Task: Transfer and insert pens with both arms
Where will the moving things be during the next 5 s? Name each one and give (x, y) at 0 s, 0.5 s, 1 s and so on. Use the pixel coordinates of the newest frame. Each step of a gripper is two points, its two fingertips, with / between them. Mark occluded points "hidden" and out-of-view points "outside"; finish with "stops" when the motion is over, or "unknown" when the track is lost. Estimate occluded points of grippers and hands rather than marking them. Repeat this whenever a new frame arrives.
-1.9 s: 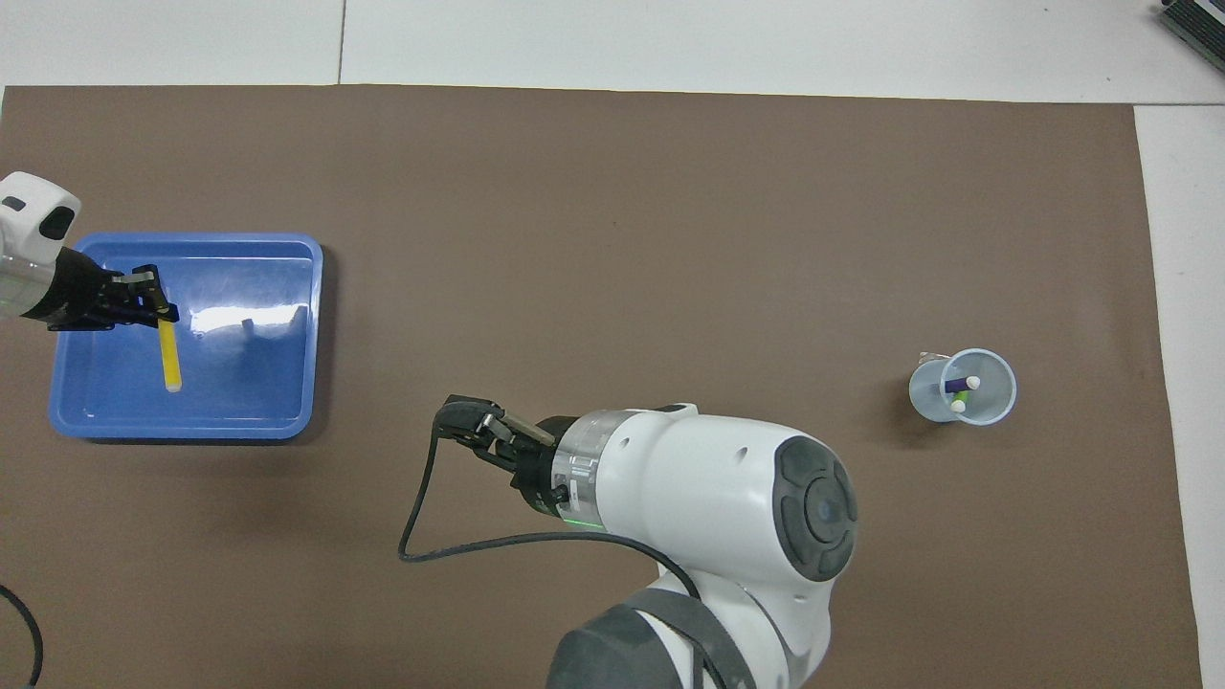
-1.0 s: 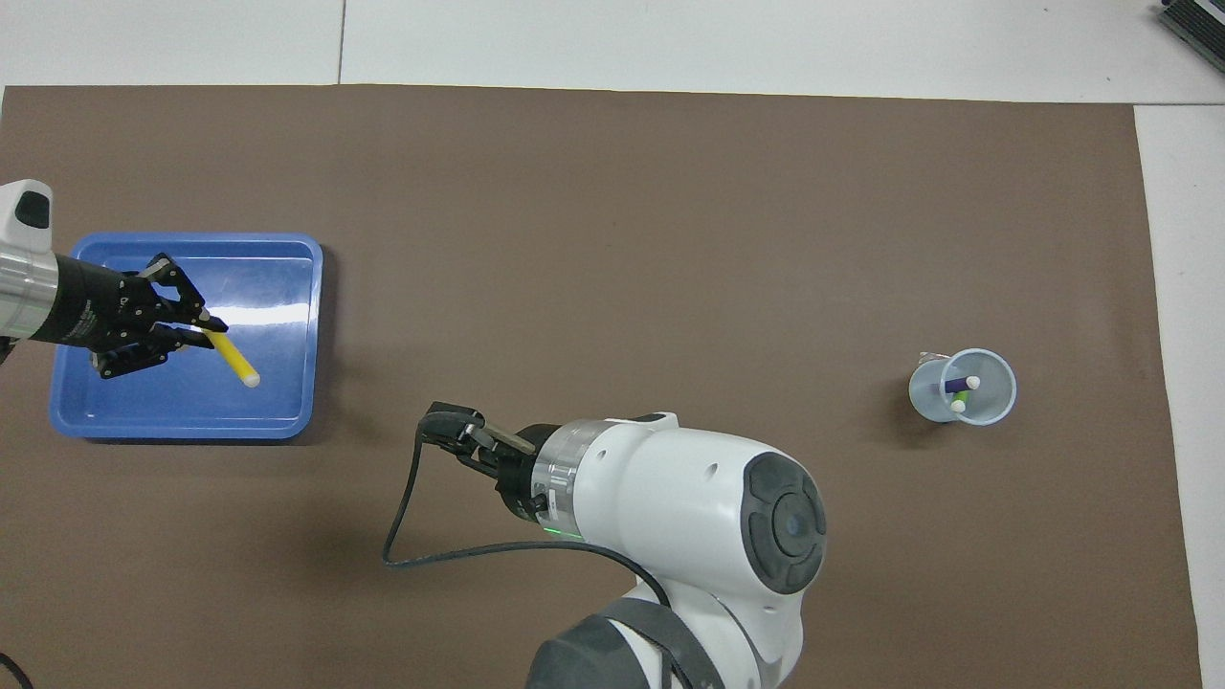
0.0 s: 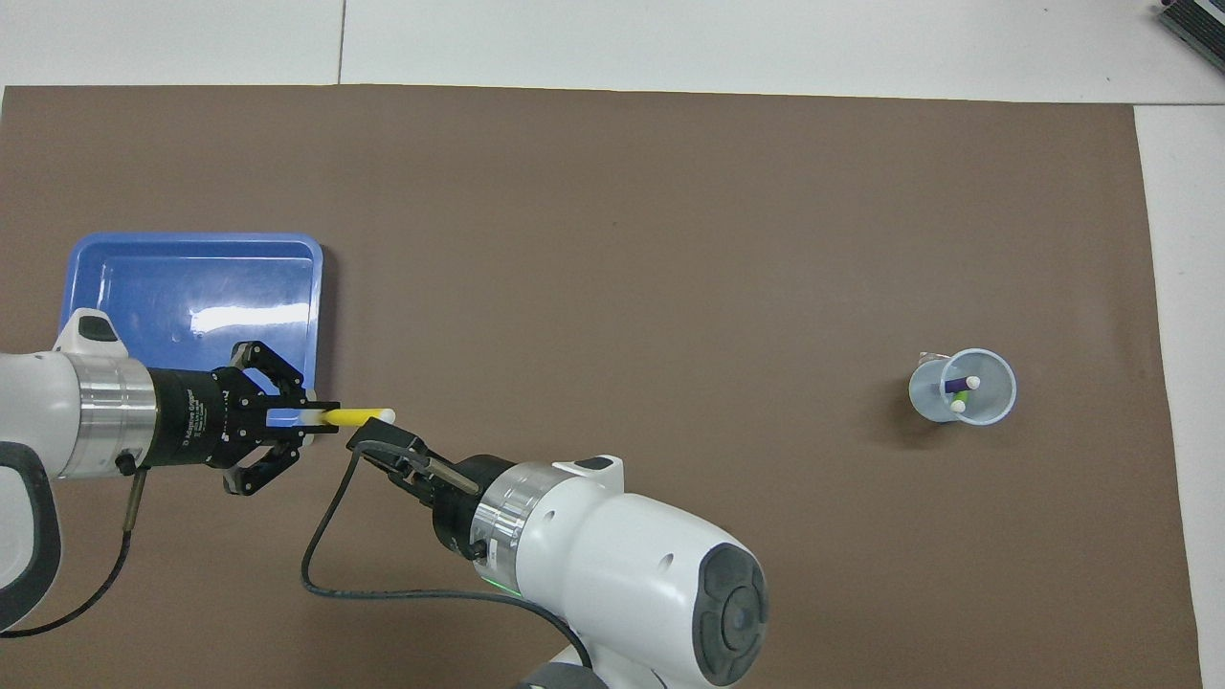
yellow pen: (350, 415) (350, 430) (350, 436) (350, 439) (351, 440) (354, 442) (473, 436) hidden hidden hidden hidden
robot's left gripper: (330, 405)/(329, 423) (336, 418)/(335, 436) (337, 424)/(336, 442) (336, 427)/(335, 445) (333, 427)/(332, 445) (333, 412)/(328, 470) (330, 407)/(303, 495) (276, 444)/(214, 501) (177, 442)/(93, 474) (148, 402)/(63, 435) (152, 390)/(65, 420)
robot's right gripper: (426, 490)/(359, 440) (402, 449)/(348, 404) (384, 452)/(338, 417) (368, 448)/(345, 431) (367, 443)/(354, 433) (372, 441)/(358, 432) (477, 433)/(461, 430) (641, 443)/(626, 450) (846, 400)/(837, 415) (978, 315)/(976, 333) (982, 342)/(980, 358)

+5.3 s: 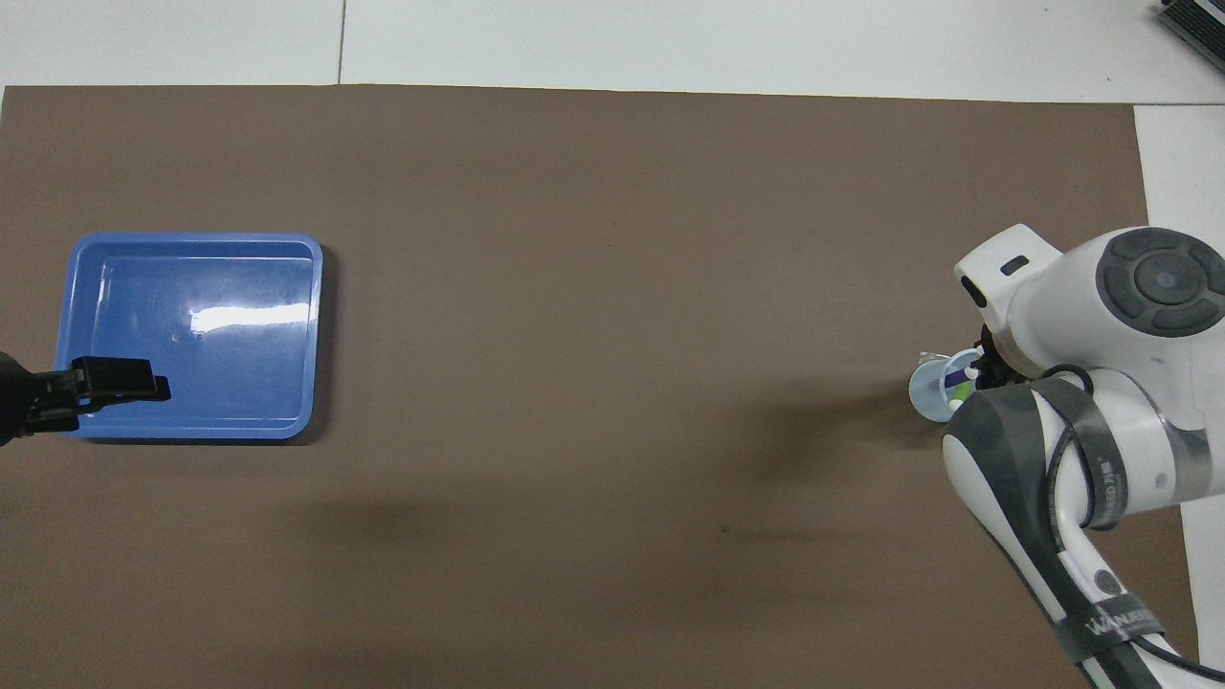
robot's left gripper: (146, 360)/(58, 390) (108, 311)/(8, 337) (112, 284)/(8, 306) (147, 272)/(48, 293) (114, 250)/(9, 272) (92, 257)/outside (123, 281)/(17, 301) (119, 289)/(12, 301) stops
robot's right gripper: (978, 357)/(975, 372) (974, 340)/(959, 395) (984, 308)/(959, 386) (967, 314)/(906, 377) (959, 288)/(885, 335) (955, 292)/(875, 334) (963, 291)/(882, 332) (975, 290)/(894, 329) (975, 286)/(893, 326) (1012, 282)/(923, 313) (1054, 291)/(960, 313)

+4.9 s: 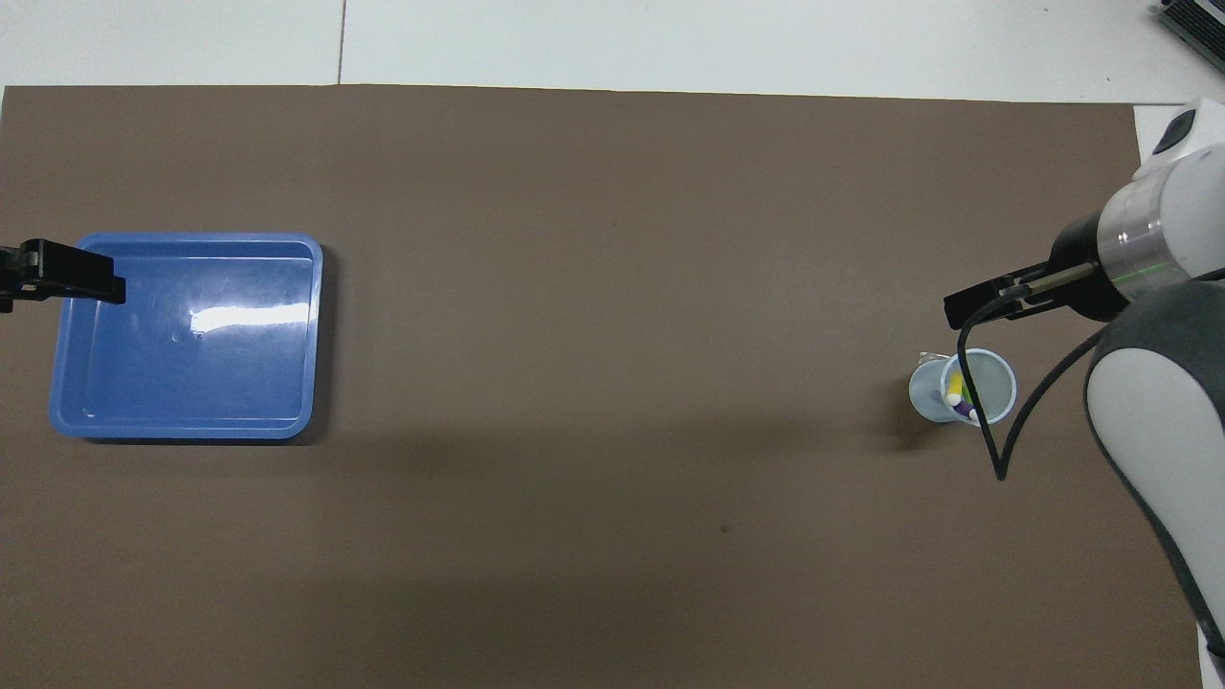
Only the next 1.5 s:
robot's right gripper: (1048, 291)/(954, 314) (1094, 291)/(999, 306) (1089, 291)/(994, 307) (1099, 298)/(1002, 315)

